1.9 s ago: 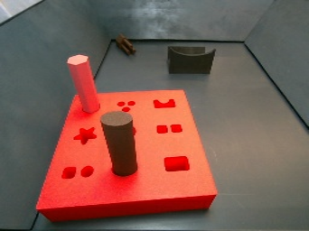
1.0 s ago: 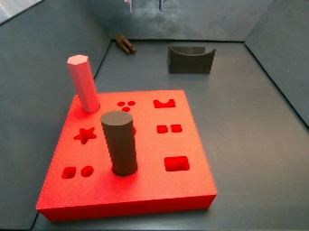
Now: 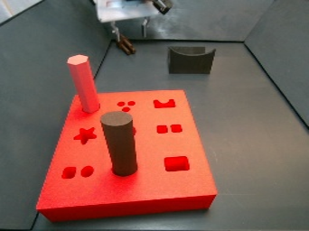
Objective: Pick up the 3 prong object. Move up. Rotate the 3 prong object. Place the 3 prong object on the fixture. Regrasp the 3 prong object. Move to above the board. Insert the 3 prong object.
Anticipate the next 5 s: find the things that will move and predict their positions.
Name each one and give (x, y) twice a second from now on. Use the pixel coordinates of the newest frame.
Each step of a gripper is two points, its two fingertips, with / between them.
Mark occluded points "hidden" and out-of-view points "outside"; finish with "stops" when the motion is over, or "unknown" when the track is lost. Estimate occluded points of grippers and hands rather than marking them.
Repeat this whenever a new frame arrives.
brown three-prong object: (126, 44) (126, 44) (128, 42) (128, 42) (127, 37) (131, 28) (138, 23) (137, 22) (135, 23) (133, 23) (132, 22)
gripper: (143, 37)/(121, 41) (137, 44)/(117, 49) (132, 44)/(123, 46) (131, 45)/(122, 47) (131, 40)/(121, 42) (133, 30)/(123, 32) (143, 26)/(132, 29) (144, 27)/(132, 28) (144, 28)/(132, 27) (143, 28)/(132, 27) (142, 29)/(134, 26)

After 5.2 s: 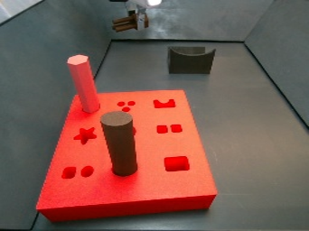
brown three-prong object: (131, 22) (131, 22) (131, 22) (133, 21) (134, 21) (136, 21) (136, 22) (136, 25) (136, 37) (137, 50) (138, 53)
gripper: (141, 29)/(135, 26) (139, 30)/(136, 25) (137, 30)/(138, 25) (135, 30)/(140, 25) (133, 29)/(142, 26) (132, 29)/(143, 26) (132, 28)/(144, 27) (131, 30)/(143, 29) (132, 46)/(143, 45) (132, 57)/(144, 56) (126, 51)/(151, 50)

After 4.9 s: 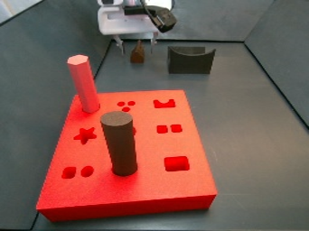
gripper: (126, 54)/(151, 52) (125, 40)/(152, 38) (123, 28)/(151, 25) (125, 33)/(149, 27) (128, 34)/(146, 26) (132, 35)/(142, 25) (137, 35)/(137, 25) (141, 35)/(133, 26) (146, 34)/(129, 27) (149, 32)/(126, 28) (151, 30)/(124, 30)

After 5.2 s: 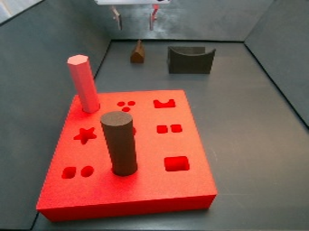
brown three-prong object: (138, 53) (138, 53) (138, 53) (138, 52) (137, 48) (136, 37) (136, 23) (135, 9) (138, 0) (149, 0) (159, 0)
gripper: (151, 30)/(124, 30) (150, 37)/(123, 37) (150, 50)/(125, 50) (150, 58)/(125, 59) (144, 57)/(133, 57) (143, 44)/(132, 44) (144, 30)/(132, 31) (143, 13)/(130, 14) outside outside outside

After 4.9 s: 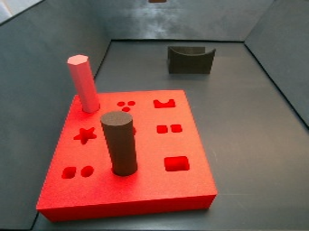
brown three-prong object: (157, 0) (167, 0) (181, 1) (193, 5) (193, 21) (193, 37) (193, 50) stops
gripper: outside outside/(161, 0) (190, 6)/(175, 7) (204, 7)/(189, 7) (204, 11)/(189, 12) (200, 39)/(187, 39) (199, 55)/(187, 55) (207, 55)/(179, 54) (212, 37)/(182, 36) (217, 15)/(184, 14) (222, 2)/outside

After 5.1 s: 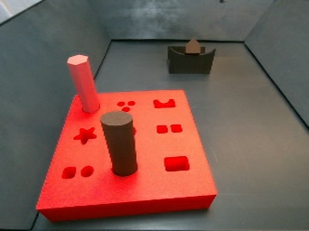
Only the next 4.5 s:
gripper: (222, 2)/outside (220, 2)/outside (219, 1)/outside outside outside outside (211, 2)/outside (207, 24)/(176, 25) (204, 42)/(176, 43) (204, 51)/(176, 52)

